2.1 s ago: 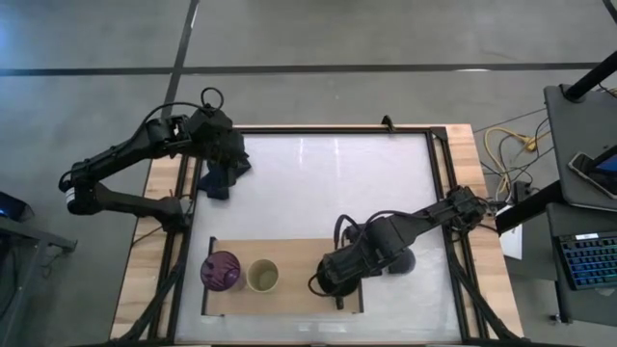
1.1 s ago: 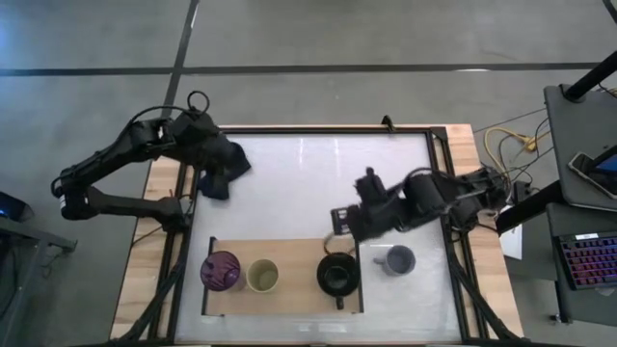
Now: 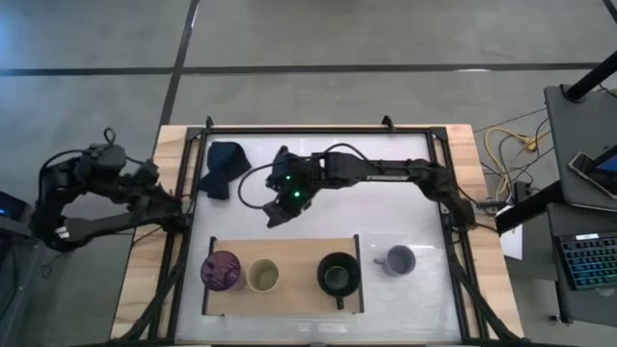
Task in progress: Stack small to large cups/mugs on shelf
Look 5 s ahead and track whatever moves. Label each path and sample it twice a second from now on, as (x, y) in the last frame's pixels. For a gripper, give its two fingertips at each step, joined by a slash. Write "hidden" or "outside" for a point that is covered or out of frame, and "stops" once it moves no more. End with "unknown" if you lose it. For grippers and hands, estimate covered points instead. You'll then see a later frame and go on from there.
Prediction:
robot's left gripper: (189, 203)/(189, 206) (199, 207)/(200, 209) (204, 212)/(204, 215) (218, 166)/(214, 170) (240, 187)/(235, 190) (216, 209)/(210, 212) (205, 278)/(197, 283) (203, 289)/(197, 295) (193, 235)/(192, 242) (192, 248)/(192, 259) (205, 250)/(209, 260)
robot's right gripper: (268, 225)/(268, 225) (256, 237)/(256, 237) (251, 255)/(251, 255) (248, 248)/(248, 248) (249, 233)/(249, 233) (261, 229)/(261, 229) (260, 205)/(260, 205) (262, 200)/(262, 200) (264, 206)/(264, 206) stops

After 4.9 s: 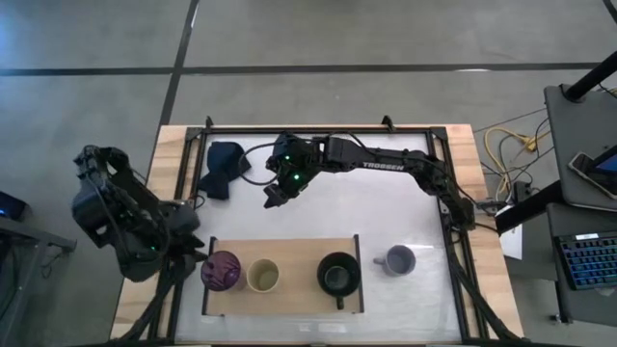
purple translucent tumbler: (222, 272) (223, 272) (221, 274) (220, 277) (219, 279) (219, 280) (216, 282) (213, 280) (210, 276) (208, 272) (213, 266)
robot's left gripper: (205, 247)/(208, 257) (208, 255)/(212, 265) (209, 261)/(211, 267) (209, 263)/(210, 266) (210, 263)/(211, 265) (210, 263)/(211, 266) (208, 266)/(208, 266) (207, 263)/(207, 263) (203, 255)/(203, 255) (200, 255)/(200, 255) (198, 252)/(199, 255)

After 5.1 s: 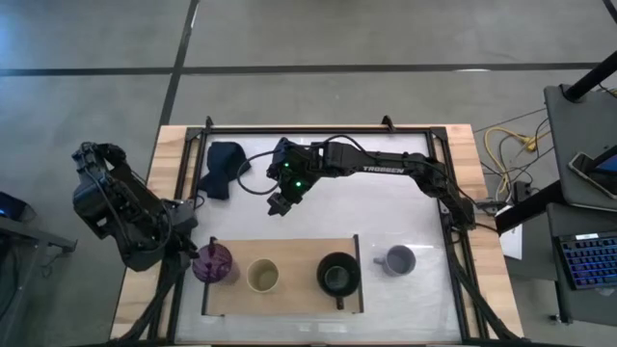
beige cup: (262, 276) (262, 276) (262, 276) (262, 276) (262, 276) (259, 274) (254, 270) (250, 264) stops
robot's left gripper: (197, 251)/(199, 256) (195, 252)/(197, 258) (198, 230)/(199, 236) (201, 217)/(201, 223) (200, 215)/(200, 221) (198, 213)/(199, 219) (198, 214)/(198, 220) (199, 218)/(200, 224) (201, 225)/(202, 231) (200, 215)/(200, 222) (195, 190)/(195, 197)
robot's right gripper: (269, 213)/(272, 210) (295, 223)/(298, 219) (291, 256)/(292, 255) (289, 274)/(289, 274) (284, 282)/(284, 282) (280, 284)/(280, 284) (271, 273)/(271, 273) (271, 249)/(271, 249) (339, 202)/(339, 202) (377, 218)/(384, 214) (411, 233)/(422, 235)

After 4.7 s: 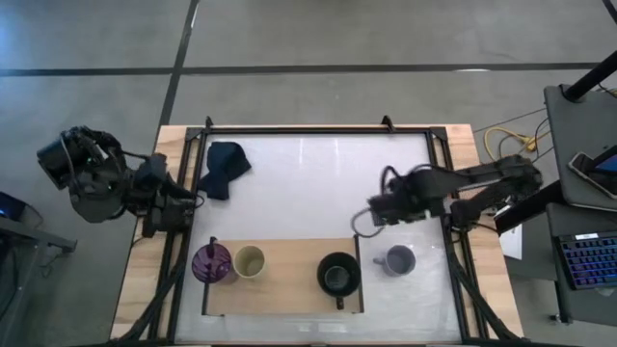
gray-blue mug: (398, 260) (398, 260) (398, 260) (398, 260) (395, 255) (386, 230) (372, 205) (342, 184) (320, 178) stops
robot's left gripper: (198, 199)/(198, 206) (193, 187)/(193, 194) (190, 184)/(190, 190) (190, 187)/(190, 193) (191, 188)/(191, 194) (193, 182)/(193, 188) (198, 189)/(199, 194) (202, 195)/(204, 200) (202, 194)/(203, 200) (204, 191)/(206, 197) (211, 195)/(213, 201)
robot's right gripper: (392, 218)/(402, 216) (421, 249)/(433, 251) (411, 261)/(422, 263) (411, 264)/(421, 266) (412, 263)/(418, 263) (411, 242)/(412, 242) (384, 198)/(384, 198) (351, 173)/(352, 173) (322, 168)/(322, 168) stops

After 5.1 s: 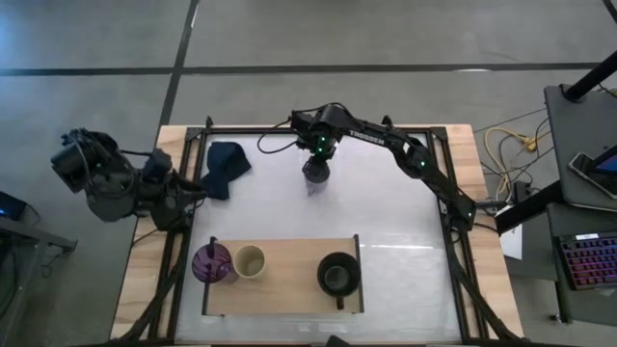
gray-blue mug: (316, 177) (316, 177) (316, 177) (316, 177) (319, 180) (313, 202) (306, 228) (301, 243) (299, 252) (297, 258) (298, 258)
robot's left gripper: (213, 197)/(214, 202) (211, 195)/(213, 201) (206, 189)/(207, 194) (200, 182)/(201, 187) (195, 174)/(196, 179) (190, 166)/(191, 171) (188, 163)/(188, 168) (191, 167)/(192, 172) (196, 172)/(197, 178) (203, 184)/(204, 188) (243, 221)/(243, 221)
robot's right gripper: (318, 168)/(321, 163) (318, 161)/(324, 156) (325, 164)/(332, 161) (324, 173)/(330, 170) (329, 175)/(329, 174) (322, 181)/(322, 181) (318, 212)/(318, 212) (318, 242)/(318, 242) (307, 245)/(307, 245) stops

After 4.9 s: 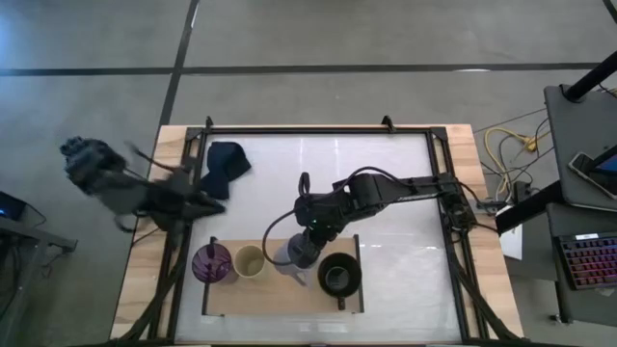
robot's left gripper: (234, 214)/(234, 215) (261, 242)/(261, 242) (270, 249)/(270, 249) (274, 258)/(274, 258) (278, 263)/(278, 263) (284, 263)/(284, 263) (283, 260)/(283, 260) (283, 258)/(283, 258) (283, 255)/(283, 255) (282, 252)/(282, 252) (266, 239)/(266, 239)
robot's right gripper: (306, 244)/(306, 243) (312, 246)/(312, 245) (303, 247)/(304, 246) (303, 246)/(304, 245) (303, 246)/(304, 245) (304, 247)/(304, 246) (304, 248)/(305, 247) (306, 251)/(309, 247) (301, 256)/(304, 252) (300, 254)/(302, 250) (314, 267)/(314, 267)

